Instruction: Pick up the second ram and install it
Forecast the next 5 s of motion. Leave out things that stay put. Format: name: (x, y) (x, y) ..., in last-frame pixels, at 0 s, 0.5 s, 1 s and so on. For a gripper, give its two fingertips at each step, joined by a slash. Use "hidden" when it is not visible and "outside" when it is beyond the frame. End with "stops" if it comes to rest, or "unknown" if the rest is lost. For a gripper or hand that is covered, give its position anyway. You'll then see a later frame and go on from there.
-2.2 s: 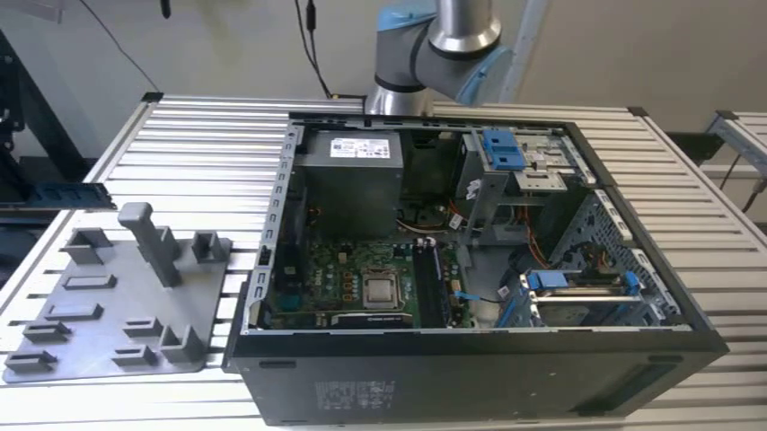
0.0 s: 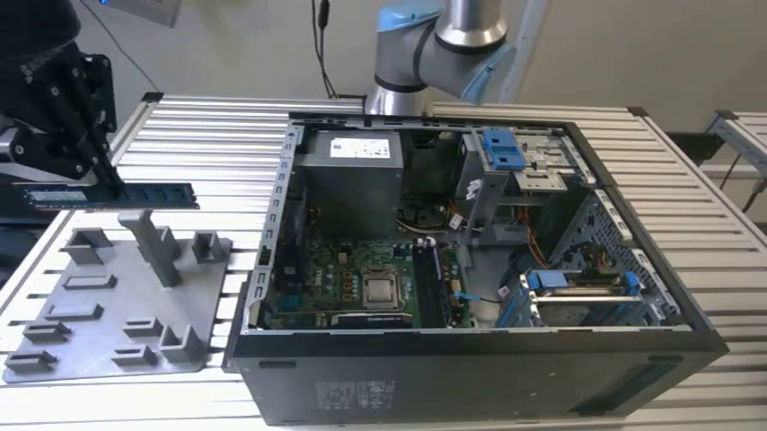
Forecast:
RAM stick with white label: (110, 196) (133, 196) (157, 196) (180, 196) (202, 196) (223, 196) (246, 196) (270, 196) (291, 196) (309, 196) (326, 196)
gripper: (105, 200)/(103, 204) (128, 200)/(126, 203) (152, 199)/(150, 203) (175, 199)/(174, 202) (198, 198)/(197, 202) (220, 198)/(219, 201) (242, 197)/(241, 201) (264, 197)/(263, 201) (285, 197)/(285, 200) (304, 196)/(304, 200) (323, 196)/(323, 199)

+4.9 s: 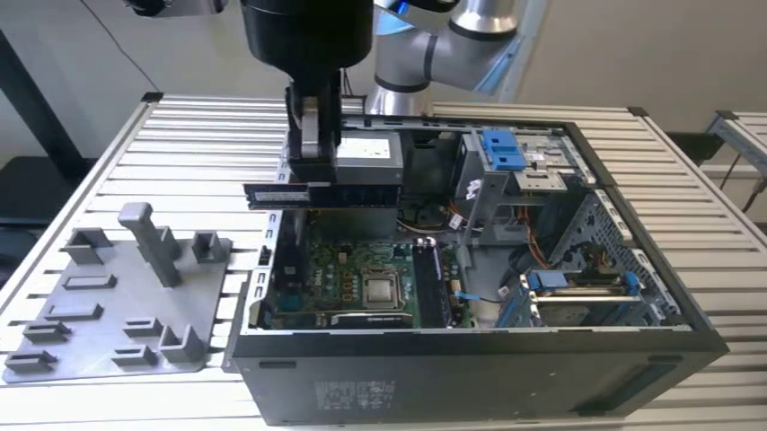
RAM stick with white label: (324, 196) (338, 196) (353, 196) (367, 195) (382, 195) (398, 195) (413, 195) (428, 195) (444, 195) (460, 195) (474, 195)
gripper: (320, 196)/(320, 199) (336, 196)/(336, 199) (348, 195)/(348, 199) (363, 195)/(363, 198) (378, 195)/(379, 198) (394, 194)/(394, 198) (409, 194)/(410, 197) (425, 194)/(425, 197) (440, 193)/(441, 196) (455, 193)/(456, 196) (470, 193)/(471, 196)

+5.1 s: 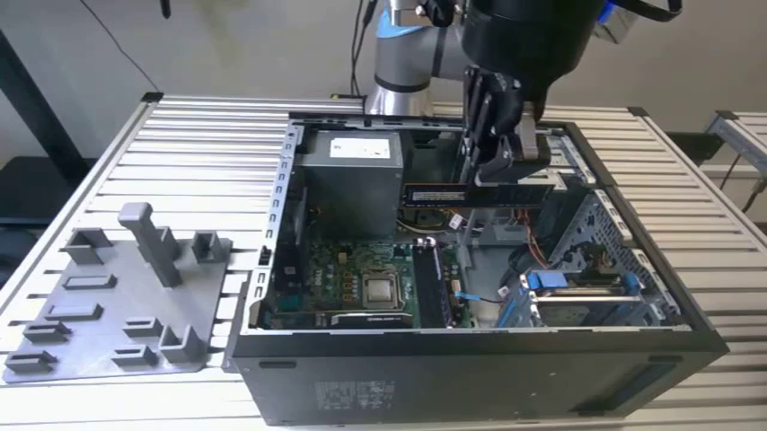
RAM stick with white label: (477, 195) (483, 195) (489, 195) (489, 193) (486, 188) (484, 184) (482, 179) (480, 175) (479, 170) (477, 166) (475, 161)
gripper: (473, 192)/(474, 196) (486, 192)/(487, 195) (488, 192)/(490, 195) (488, 190)/(489, 194) (486, 186)/(487, 189) (484, 181)/(485, 184) (482, 176)/(484, 179) (481, 172)/(482, 175) (479, 167)/(480, 170) (477, 163)/(478, 166) (475, 158)/(477, 161)

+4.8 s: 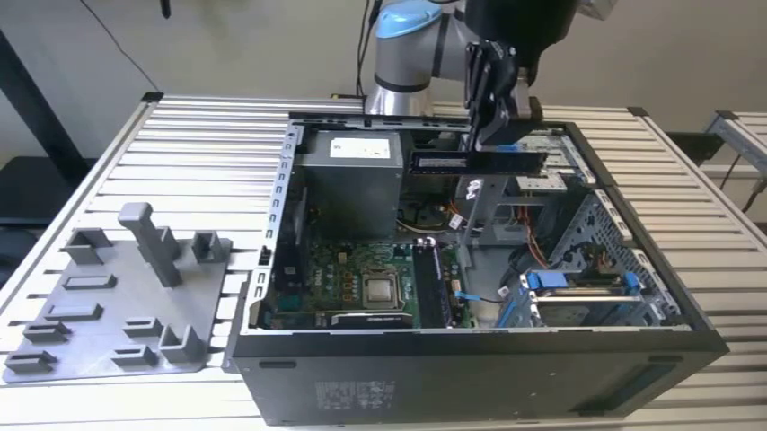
RAM stick with white label: (476, 163) (474, 159) (473, 155) (471, 150) (470, 148) stops
gripper: (476, 160)/(477, 163) (474, 156)/(475, 158) (472, 152)/(473, 154) (470, 148)/(471, 151) (469, 145)/(470, 148) stops

